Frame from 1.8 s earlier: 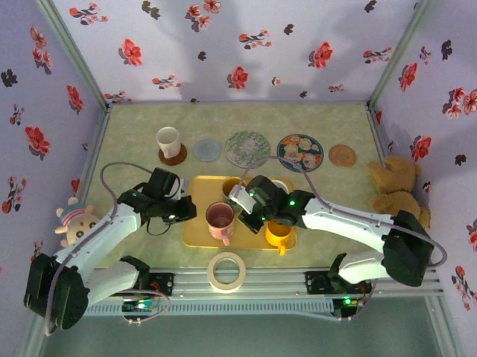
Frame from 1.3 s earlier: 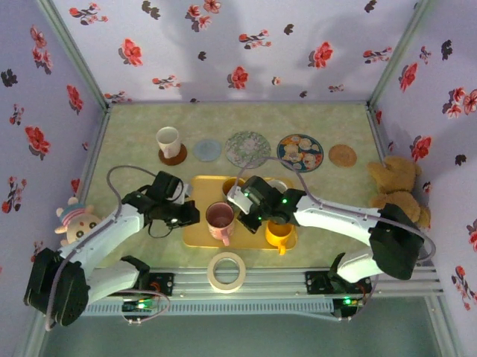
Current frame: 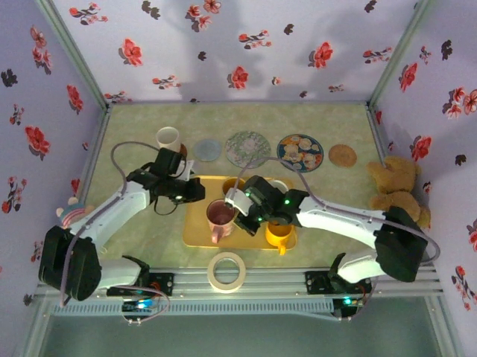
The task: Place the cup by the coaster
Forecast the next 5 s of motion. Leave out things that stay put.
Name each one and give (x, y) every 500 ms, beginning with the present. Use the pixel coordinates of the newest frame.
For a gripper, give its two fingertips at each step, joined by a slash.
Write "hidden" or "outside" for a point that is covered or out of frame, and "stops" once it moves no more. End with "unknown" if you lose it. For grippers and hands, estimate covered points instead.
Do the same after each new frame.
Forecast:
robot's left gripper: (205, 196)/(205, 196) (203, 209)/(203, 209) (208, 209)/(208, 209) (208, 203)/(208, 203) (201, 192)/(201, 192) (187, 194)/(191, 194) (190, 209)/(201, 212) (198, 225)/(217, 233) (197, 222)/(212, 229) (202, 224)/(214, 230) (206, 226)/(210, 228)
robot's right gripper: (236, 221)/(236, 221) (242, 214)/(242, 213) (240, 216)/(240, 216) (235, 222)/(236, 222) (233, 220)/(233, 220) (235, 212)/(239, 204) (239, 222)/(253, 198) (245, 220)/(261, 196) (248, 218)/(264, 195) stops

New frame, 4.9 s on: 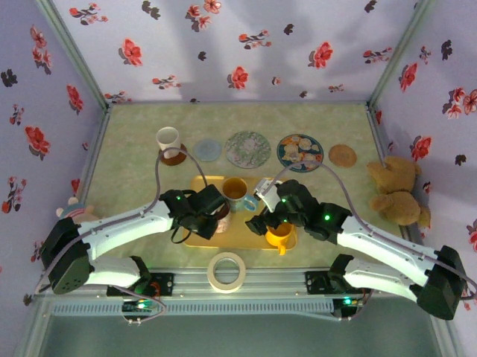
pink mug: (215, 216) (203, 214) (190, 205) (185, 182) (195, 160) (199, 145) (201, 142) (204, 142) stops
robot's left gripper: (205, 226)/(211, 228) (202, 225)/(206, 227) (180, 218)/(186, 220) (177, 195)/(182, 196) (189, 172)/(194, 173) (192, 157)/(197, 158) (195, 153)/(199, 154) (198, 151)/(203, 152) stops
robot's right gripper: (248, 217)/(265, 195) (248, 217)/(264, 195) (245, 212)/(263, 191) (243, 197)/(262, 177) (238, 176)/(260, 160) (234, 162)/(255, 151) stops

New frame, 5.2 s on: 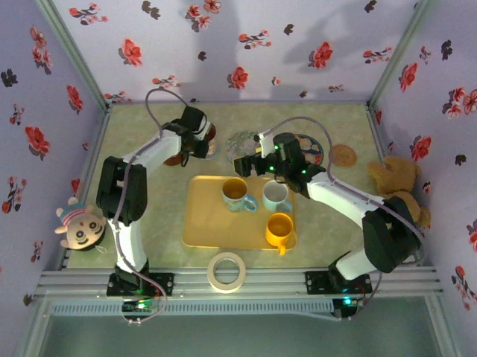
robot's left gripper: (198, 150)/(202, 151) (196, 147)/(203, 149) (193, 146)/(205, 149) (184, 131)/(207, 136) (175, 119)/(203, 126) (181, 155)/(204, 169) (185, 180)/(205, 195) (187, 186)/(205, 203) (186, 188)/(204, 206) stops
robot's right gripper: (236, 160)/(257, 151) (237, 161)/(257, 152) (237, 161)/(258, 151) (244, 169)/(263, 154) (254, 184)/(270, 165) (252, 204)/(263, 184) (247, 210)/(257, 193) (247, 209)/(257, 194) (245, 208)/(253, 194) (244, 210)/(252, 198) (245, 206)/(249, 202)

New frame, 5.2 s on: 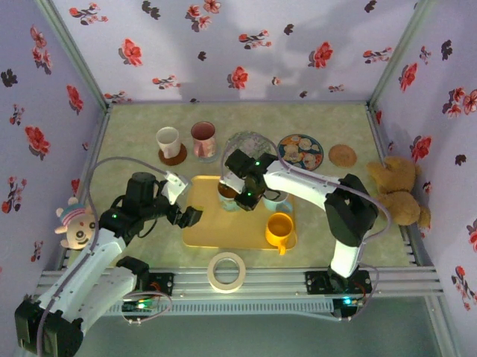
blue mug with yellow interior: (232, 194) (235, 195) (241, 176) (251, 159) (257, 148) (256, 140) (254, 136) (252, 136) (251, 140) stops
robot's left gripper: (184, 190)/(202, 208) (184, 188)/(202, 206) (186, 179)/(204, 197) (193, 169)/(211, 187) (201, 160)/(219, 179) stops
robot's right gripper: (245, 205)/(247, 201) (247, 205)/(250, 201) (253, 189)/(256, 185) (263, 176)/(267, 172) (265, 161)/(270, 158) (262, 149)/(266, 147) (257, 144)/(262, 142) (256, 146)/(261, 144) (255, 151)/(259, 149) (251, 152)/(259, 148) (247, 147)/(264, 141)

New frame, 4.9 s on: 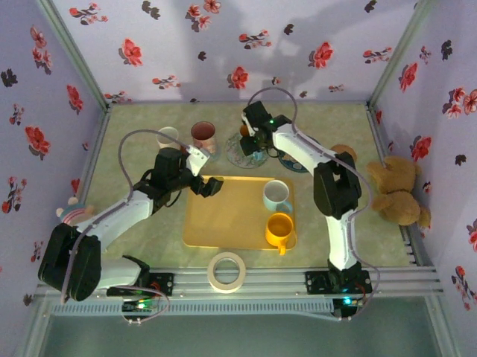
robot's left gripper: (204, 161)/(222, 178) (201, 151)/(221, 169) (207, 151)/(226, 172) (211, 158)/(228, 180) (215, 170)/(231, 192) stops
robot's right gripper: (248, 149)/(262, 143) (246, 141)/(271, 132) (260, 141)/(287, 131) (278, 171)/(305, 160) (286, 192)/(311, 185) (286, 201)/(308, 196) (281, 204)/(303, 200) (275, 206)/(297, 202) (271, 205)/(292, 201) (267, 202)/(288, 198) (270, 201)/(289, 197)

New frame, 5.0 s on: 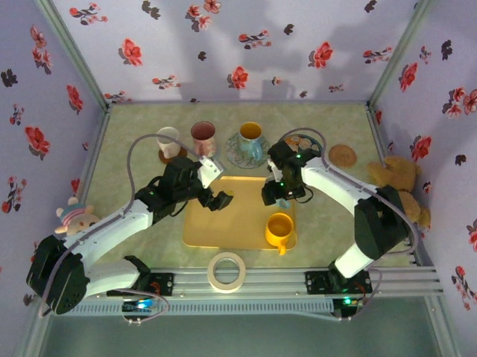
light blue mug with white interior: (277, 191) (279, 189) (279, 188) (280, 187) (285, 183) (291, 168) (298, 153) (304, 145) stops
robot's left gripper: (215, 172)/(232, 193) (215, 173)/(232, 194) (215, 173)/(232, 194) (215, 173)/(232, 194) (216, 171)/(233, 192) (216, 169)/(233, 190) (222, 157)/(240, 177) (225, 152)/(243, 170) (228, 151)/(245, 169) stops
robot's right gripper: (270, 201)/(289, 197) (275, 203)/(289, 200) (280, 204)/(290, 201) (283, 200)/(288, 199) (285, 199)/(289, 198) (288, 185)/(291, 184) (298, 161)/(301, 161) (304, 155)/(308, 155) (303, 154)/(306, 154) stops

